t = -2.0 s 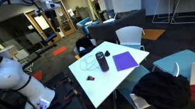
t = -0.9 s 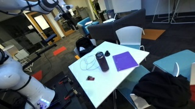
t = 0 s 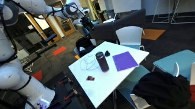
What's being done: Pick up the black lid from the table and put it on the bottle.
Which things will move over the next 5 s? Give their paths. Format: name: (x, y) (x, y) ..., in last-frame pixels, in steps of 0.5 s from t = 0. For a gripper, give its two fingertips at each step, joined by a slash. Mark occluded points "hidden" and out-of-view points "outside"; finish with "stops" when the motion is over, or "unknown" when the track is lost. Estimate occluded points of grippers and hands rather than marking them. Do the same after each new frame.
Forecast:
black bottle lid: (107, 54) (107, 54) (107, 54) (107, 54) (107, 54) (107, 54) (107, 54) (107, 54) (107, 52) (105, 47) (102, 41)
gripper: (94, 30)/(89, 31) (97, 35)/(92, 35) (104, 42)/(99, 42) (109, 47)/(104, 46) (110, 50)/(105, 50) (109, 52)/(104, 51) (109, 53)/(104, 52) (108, 53)/(106, 53) (108, 52)/(107, 52) (106, 47)/(105, 46) (102, 39)/(101, 39)

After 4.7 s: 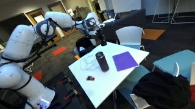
black bottle lid: (104, 43) (100, 38) (99, 39) (98, 39) (98, 41) (97, 43) (96, 47) (97, 49) (97, 50) (97, 50) (97, 51)
gripper: (105, 43)/(104, 42) (101, 38)/(100, 38) (99, 38)/(99, 37) (99, 39)/(98, 39) (99, 40)/(98, 40) (98, 42)/(98, 42) (97, 46)/(97, 45) (97, 49)/(97, 48) (97, 49)/(97, 48) stops

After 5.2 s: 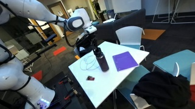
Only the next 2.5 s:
gripper: (97, 51)/(98, 50) (98, 51)/(99, 50) (97, 52)/(98, 49) (96, 50)/(97, 45) (91, 43)/(92, 39) (90, 40)/(91, 37)

